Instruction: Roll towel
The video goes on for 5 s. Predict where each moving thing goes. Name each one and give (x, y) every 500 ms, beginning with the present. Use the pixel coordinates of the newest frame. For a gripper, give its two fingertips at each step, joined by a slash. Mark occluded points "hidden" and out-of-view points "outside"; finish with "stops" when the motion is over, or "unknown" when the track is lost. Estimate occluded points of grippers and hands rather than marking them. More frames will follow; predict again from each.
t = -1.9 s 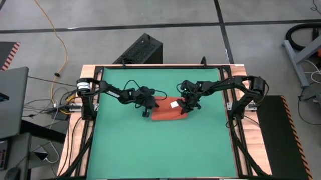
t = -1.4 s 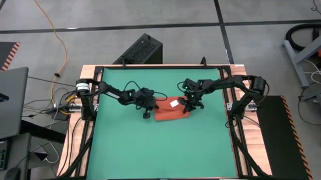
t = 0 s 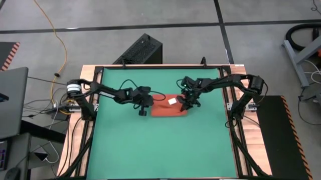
robot's left gripper: (154, 102)/(154, 102) (155, 103)/(155, 103) (158, 105)/(158, 105) (159, 113)/(159, 113) (159, 112)/(159, 112) (158, 108)/(158, 108) (157, 110)/(157, 110) stops
robot's right gripper: (180, 111)/(181, 111) (180, 110)/(180, 110) (180, 110)/(180, 110) (180, 110)/(181, 110) (180, 110)/(181, 110) (180, 111)/(181, 111) (178, 108)/(180, 108) (182, 103)/(185, 102) (180, 95)/(182, 93) (182, 105)/(182, 104) (183, 107)/(183, 107)

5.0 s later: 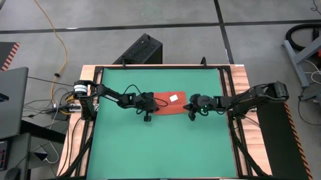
robot's left gripper: (156, 111)/(156, 111) (156, 111)/(156, 111) (162, 107)/(162, 107) (160, 108)/(160, 108) (158, 109)/(158, 109) (157, 109)/(157, 109) (157, 109)/(157, 109) (157, 110)/(157, 110) (156, 116)/(156, 116) (156, 117)/(156, 117) (153, 114)/(153, 114)
robot's right gripper: (183, 107)/(183, 107) (181, 106)/(181, 106) (182, 108)/(182, 107) (180, 107)/(180, 106) (178, 112)/(178, 110) (181, 113)/(180, 106) (181, 109)/(182, 104) stops

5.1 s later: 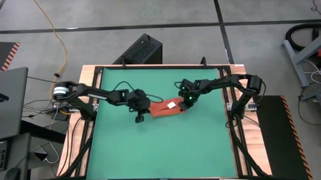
robot's left gripper: (152, 113)/(152, 113) (155, 118)/(155, 118) (158, 111)/(158, 111) (154, 109)/(154, 109) (153, 110)/(153, 110) (153, 111)/(153, 111) (158, 111)/(158, 111) (158, 107)/(158, 107) (156, 110)/(156, 110) (153, 110)/(153, 110) (153, 110)/(153, 110)
robot's right gripper: (182, 111)/(183, 110) (182, 111)/(182, 110) (181, 111)/(182, 110) (182, 111)/(182, 111) (180, 111)/(181, 110) (179, 107)/(180, 106) (178, 109)/(180, 107) (178, 109)/(180, 108) (179, 108)/(180, 107) (178, 105)/(180, 102) (178, 101)/(179, 97)

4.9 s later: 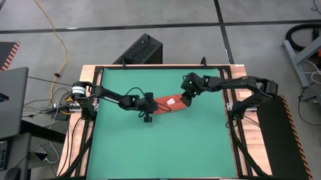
robot's left gripper: (153, 110)/(153, 110) (153, 110)/(153, 110) (153, 110)/(153, 110) (149, 108)/(149, 108) (155, 107)/(155, 107) (161, 105)/(161, 105) (158, 107)/(158, 107) (154, 109)/(154, 109) (152, 110)/(152, 110) stops
robot's right gripper: (179, 100)/(181, 96) (179, 107)/(179, 104) (179, 106)/(179, 104) (179, 107)/(179, 106) (178, 107)/(179, 105) (178, 107)/(179, 105) (179, 107)/(179, 106) (178, 106)/(178, 104) (177, 111)/(176, 108) (177, 111)/(176, 103) (179, 109)/(178, 101)

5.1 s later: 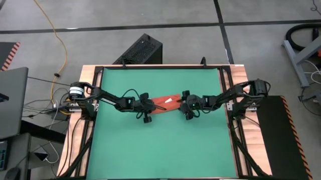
orange towel: (166, 104) (166, 104) (166, 109) (167, 110) (169, 112) stops
robot's left gripper: (152, 110)/(152, 110) (152, 111)/(152, 111) (153, 114)/(153, 114) (154, 121)/(154, 121) (154, 124)/(154, 124) (152, 127)/(152, 127) (156, 117)/(156, 117) (159, 115)/(159, 115) (162, 115)/(162, 115) (159, 112)/(159, 112) (158, 113)/(158, 113)
robot's right gripper: (178, 109)/(177, 101) (179, 106)/(179, 104) (181, 112)/(181, 111) (181, 108)/(181, 108) (181, 111)/(182, 111) stops

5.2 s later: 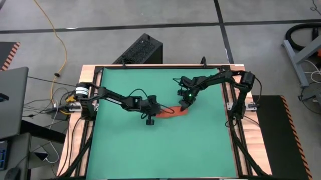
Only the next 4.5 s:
robot's left gripper: (157, 114)/(157, 114) (155, 115)/(155, 115) (155, 115)/(155, 115) (155, 115)/(155, 115) (154, 114)/(154, 114) (154, 115)/(154, 115) (152, 114)/(152, 114) (161, 106)/(161, 106) (161, 110)/(161, 110) (159, 113)/(159, 113)
robot's right gripper: (180, 112)/(181, 111) (183, 105)/(184, 104) (185, 103)/(187, 100) (184, 93)/(186, 91) (181, 101)/(181, 99) (179, 101)/(179, 100) (179, 104)/(179, 103) (178, 106)/(179, 105) stops

